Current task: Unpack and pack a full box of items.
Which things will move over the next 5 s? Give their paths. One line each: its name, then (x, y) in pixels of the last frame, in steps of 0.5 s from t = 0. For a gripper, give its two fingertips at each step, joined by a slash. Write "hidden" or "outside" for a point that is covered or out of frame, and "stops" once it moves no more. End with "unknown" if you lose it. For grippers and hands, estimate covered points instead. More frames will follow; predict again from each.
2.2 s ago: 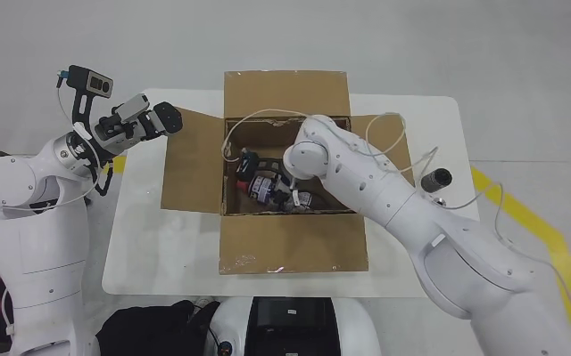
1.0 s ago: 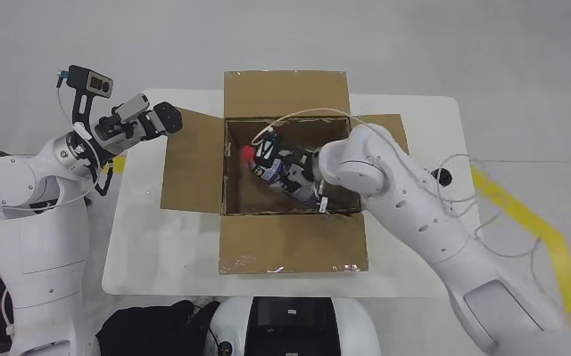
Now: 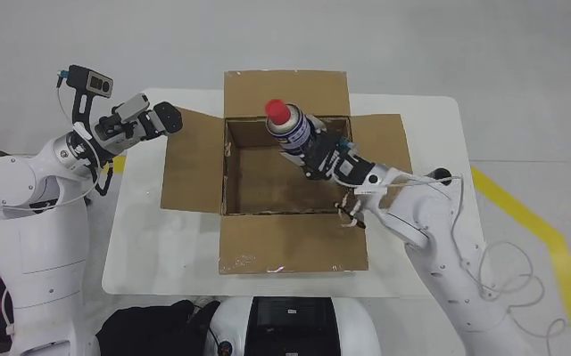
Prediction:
blue spray can with red cap: (291, 130) (298, 129) (321, 130) (401, 150) (441, 185) (458, 198) (455, 207) (445, 230) (438, 226) (436, 226) (439, 230)
robot's right gripper: (280, 154)/(303, 120) (284, 155)/(309, 119) (299, 150)/(328, 116) (382, 165)/(422, 137) (427, 204)/(472, 185) (429, 206)/(474, 188) (430, 216)/(472, 199) (422, 241)/(458, 228) (419, 226)/(452, 216) (414, 225)/(446, 217) (414, 249)/(471, 234)

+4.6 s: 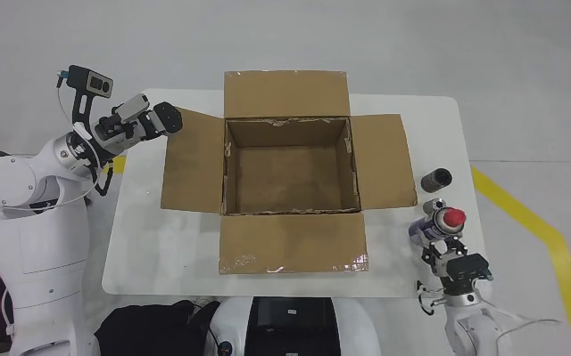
blue spray can with red cap: (436, 226) (440, 231) (440, 231) (440, 231) (439, 227) (457, 235) (492, 217) (479, 201) (473, 202) (451, 191) (398, 167)
robot's right gripper: (416, 228)/(448, 220) (418, 255)/(478, 239) (412, 246)/(466, 231) (408, 233)/(460, 219) (418, 223)/(445, 216) (433, 240)/(464, 229) (469, 214)/(509, 201) (438, 205)/(477, 184) (438, 205)/(477, 184) (416, 196)/(452, 172) (370, 177)/(395, 147)

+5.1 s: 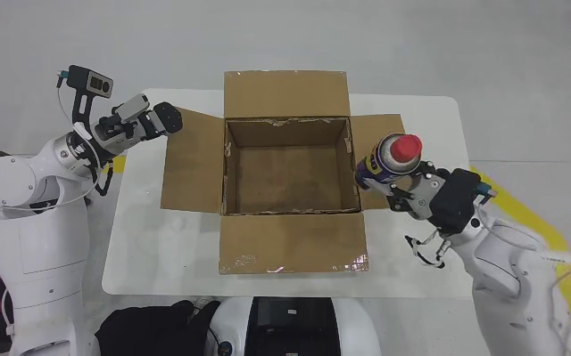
blue spray can with red cap: (387, 162) (354, 167) (320, 176) (304, 188) (285, 203) (279, 205) stops
robot's right gripper: (363, 176)/(387, 146) (335, 188)/(351, 155) (309, 200)/(319, 168) (304, 208)/(313, 176) (303, 217)/(320, 154) (320, 210)/(352, 141) (384, 213)/(426, 160) (399, 226)/(443, 177) (404, 223)/(449, 179) (416, 224)/(461, 189) (416, 219)/(459, 193)

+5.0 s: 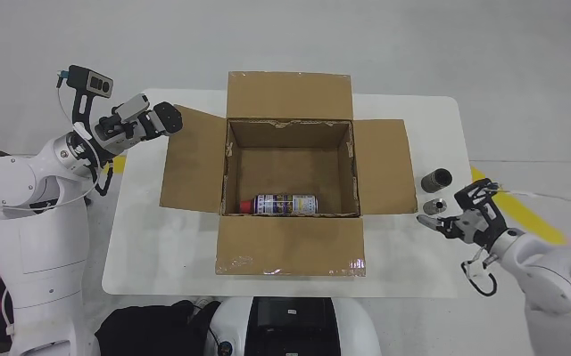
small silver metal socket: (434, 206) (434, 206) (434, 206) (435, 208) (460, 190) (447, 184) (409, 184) (378, 177) (348, 168) (318, 159) (299, 162)
robot's right gripper: (416, 219)/(459, 193) (416, 219)/(457, 199) (415, 215)/(446, 200) (425, 209)/(435, 204) (450, 196)/(464, 190) (436, 173)/(451, 161) (395, 185)/(406, 168) (389, 192)/(399, 173) (364, 190)/(371, 170) (302, 171)/(305, 154) (275, 173)/(278, 157)

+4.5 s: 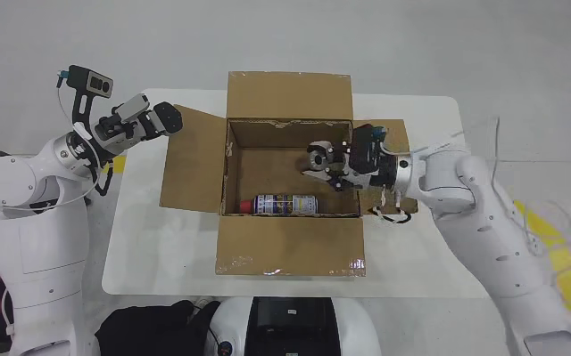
small silver metal socket: (318, 159) (299, 162) (280, 165) (269, 169) (271, 172) (274, 175) (276, 177) hidden (277, 178) stops
robot's right gripper: (302, 171)/(305, 154) (275, 173)/(278, 157) (261, 182)/(263, 167) (260, 185)/(263, 171) (265, 183)/(269, 170) (268, 184)/(271, 172) (264, 186)/(270, 165) (257, 189)/(262, 164) (301, 182)/(313, 145) (361, 183)/(396, 129) (400, 179)/(447, 138)

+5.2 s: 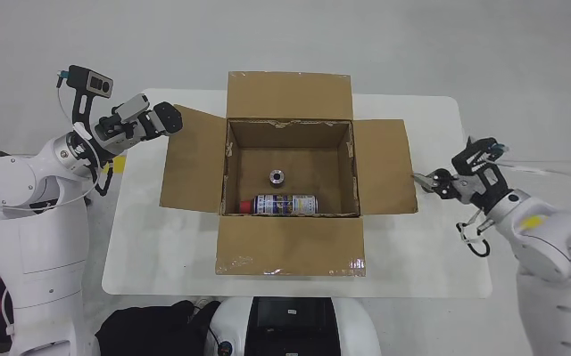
dark hollow metal cylinder: (436, 181) (436, 181) (436, 181) (436, 181) (436, 181) (436, 181) (436, 181) (443, 176) (458, 158) (438, 142) (387, 160)
robot's right gripper: (410, 178)/(462, 142) (417, 180)/(473, 149) (414, 183)/(468, 153) (417, 182)/(472, 155) (422, 185)/(468, 165) (422, 185)/(464, 171) (423, 182)/(449, 173) (430, 176)/(446, 170) (451, 161)/(471, 152) (426, 146)/(447, 128) (376, 170)/(392, 145)

